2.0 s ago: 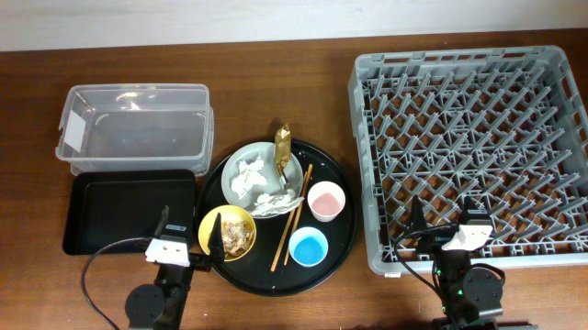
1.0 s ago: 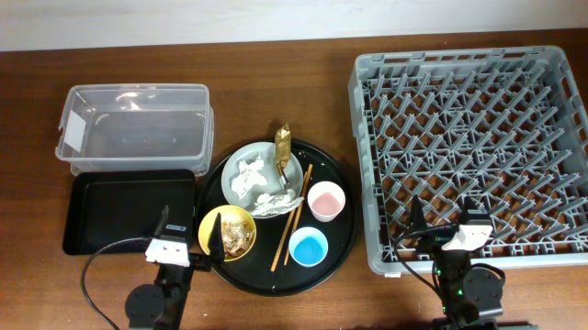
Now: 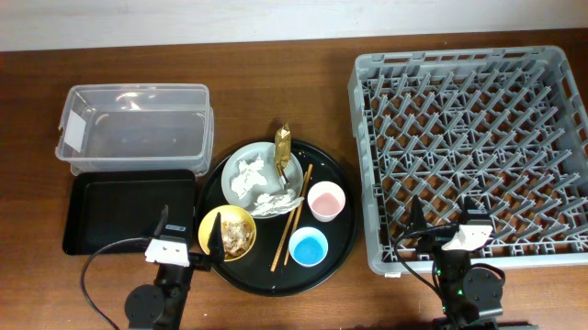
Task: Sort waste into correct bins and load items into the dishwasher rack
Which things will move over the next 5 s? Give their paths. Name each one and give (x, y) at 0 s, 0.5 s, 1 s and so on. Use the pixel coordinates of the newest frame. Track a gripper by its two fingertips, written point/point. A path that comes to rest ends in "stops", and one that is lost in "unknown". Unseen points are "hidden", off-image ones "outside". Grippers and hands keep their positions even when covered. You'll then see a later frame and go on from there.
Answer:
gold wrapper: (282, 152) (282, 152) (282, 152) (284, 152) (297, 149) (264, 136) (202, 117) hidden (185, 132) stops
crumpled white tissue: (248, 177) (248, 177) (248, 177) (248, 177) hidden hidden (248, 177) (248, 177) hidden (179, 148) hidden
robot's left gripper: (168, 207)/(217, 214) (166, 208)/(216, 214) (181, 179)/(228, 183) (212, 129)/(255, 138) (269, 160)/(294, 168) (271, 161)/(271, 161) (153, 132)/(177, 120) (233, 153)/(260, 155) (249, 173)/(249, 173) (200, 119)/(200, 119) (207, 147)/(237, 148)

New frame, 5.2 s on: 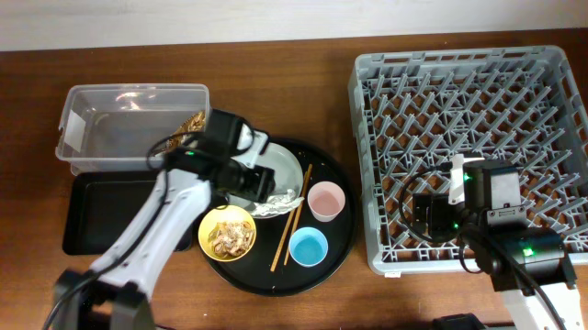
long crumpled white napkin: (276, 204) (275, 199) hidden hidden hidden (187, 142) stops
yellow bowl: (227, 233) (227, 233) (227, 233) (227, 233) (227, 233) (227, 233) (225, 227) (222, 220) (213, 212) (194, 199) (174, 189)
food scraps: (231, 237) (231, 237) (231, 237) (231, 237) (231, 237) (231, 237) (228, 233) (225, 226) (213, 220) (189, 214) (166, 210)
blue cup: (308, 247) (308, 247) (308, 247) (308, 247) (308, 247) (308, 247) (304, 249) (300, 252) stops
pink cup: (325, 201) (325, 201) (325, 201) (325, 201) (325, 201) (325, 201) (326, 205) (327, 210) stops
grey plate: (262, 180) (262, 180) (262, 180) (262, 180) (262, 180) (262, 180) (267, 179) (274, 178) (278, 177) stops
robot's left gripper: (244, 176)/(272, 183) (266, 202)/(266, 202) (204, 124)/(204, 124) (156, 118)/(183, 117) (229, 193)/(248, 191) (239, 218)/(253, 214) (249, 214)/(255, 213) (249, 215)/(250, 215) (247, 202)/(247, 202) (196, 181)/(196, 181) (171, 174)/(171, 174)

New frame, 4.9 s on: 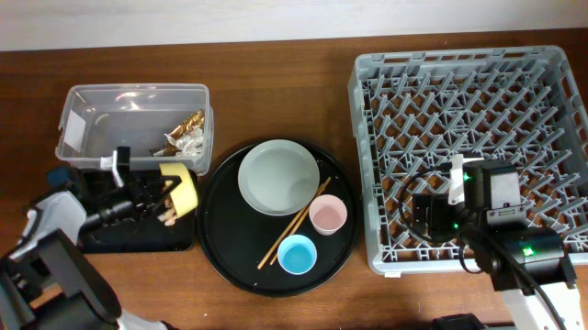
yellow bowl: (179, 190) (155, 188) (144, 188) (152, 178) (218, 166) (278, 162) (276, 164) stops
food scraps: (169, 209) (156, 215) (151, 216) stops
blue cup: (297, 254) (297, 254) (297, 254) (297, 254) (297, 254) (297, 254) (297, 254) (297, 254) (307, 236) (325, 205) (343, 174)
robot's left gripper: (177, 177)/(177, 177) (137, 174)/(137, 174) (131, 174)/(131, 174) (132, 173)/(132, 173) (239, 169)/(239, 169) (284, 175)/(284, 175) (267, 189)/(286, 201) (271, 237)/(289, 248) (282, 252)/(282, 252) (272, 152)/(272, 152) (330, 175)/(330, 175)
robot's right gripper: (415, 204)/(466, 203) (415, 204)/(466, 203) (415, 204)/(466, 203) (415, 204)/(466, 203) (415, 205)/(466, 203) (415, 205)/(466, 203) (415, 205)/(466, 204) (415, 205)/(466, 204) (415, 206)/(467, 204) (385, 189)/(429, 184) (337, 189)/(354, 165)

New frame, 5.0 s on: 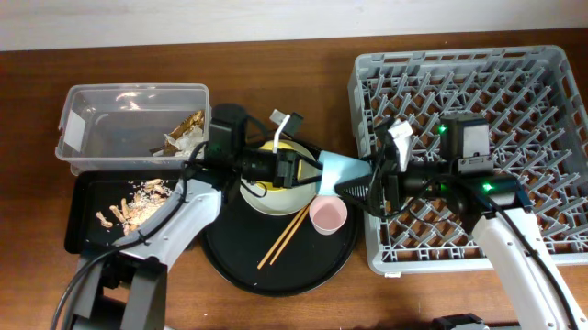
blue cup: (343, 174) (340, 173) (338, 172) (337, 171) (337, 169) (337, 168) (405, 157) (464, 171) (447, 188) stops
robot's left gripper: (330, 175)/(330, 175) (331, 172)/(331, 172) (324, 171)/(324, 171) (325, 172)/(325, 172) (327, 173)/(327, 173) (321, 163)/(324, 165) (278, 184)/(289, 183) (209, 180)/(228, 181) (202, 182)/(230, 183) (260, 180)/(287, 189) (309, 211)/(314, 213)
robot's right gripper: (337, 189)/(354, 165) (337, 194)/(347, 170) (341, 188)/(351, 164) (342, 188)/(350, 165) (343, 186)/(349, 168) (346, 183)/(354, 171) (413, 174)/(432, 171) (462, 181)/(485, 187) (441, 179)/(482, 195) (442, 171)/(485, 185) (419, 173)/(462, 180)

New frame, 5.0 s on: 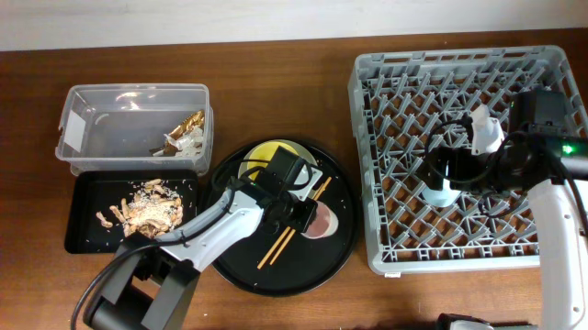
pink cup: (318, 220) (298, 166) (291, 157) (295, 164) (296, 165) (312, 161) (400, 145) (450, 137) (441, 141) (433, 146) hidden
robot's left gripper: (309, 211)/(314, 213) (278, 151)/(278, 151) (289, 156)/(289, 156) (299, 167)/(299, 167) (299, 167)/(299, 167) (293, 161)/(299, 161) (225, 177)/(248, 172) (211, 177)/(235, 172) (211, 177)/(235, 172) (198, 193)/(226, 188) (155, 211)/(188, 196)
robot's right gripper: (419, 173)/(462, 180) (417, 169)/(459, 174) (319, 188)/(328, 166) (305, 193)/(304, 168) (302, 184)/(301, 161) (303, 181)/(308, 166) (401, 151)/(423, 148) (449, 134)/(473, 137) (428, 135)/(471, 142) (379, 133)/(423, 130) (298, 157)/(328, 149)

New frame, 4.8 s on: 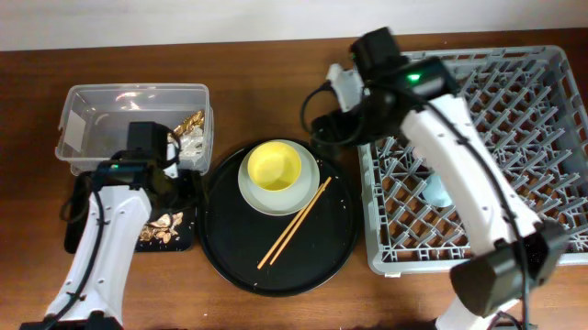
yellow bowl: (274, 166) (274, 166) (277, 172) (333, 100) hidden hidden (466, 79) (450, 83) (438, 89) (429, 96) (424, 101)
robot's left gripper: (169, 205)/(202, 193) (154, 211)/(187, 196) stops
robot's right gripper: (315, 147)/(353, 133) (289, 177)/(310, 173) (302, 173)/(302, 173) (369, 97)/(369, 97) (491, 62)/(491, 62) (479, 82)/(479, 82) (480, 82)/(480, 82) (462, 88)/(463, 87) (430, 105)/(453, 105) (352, 134)/(388, 134) (306, 169)/(334, 165)

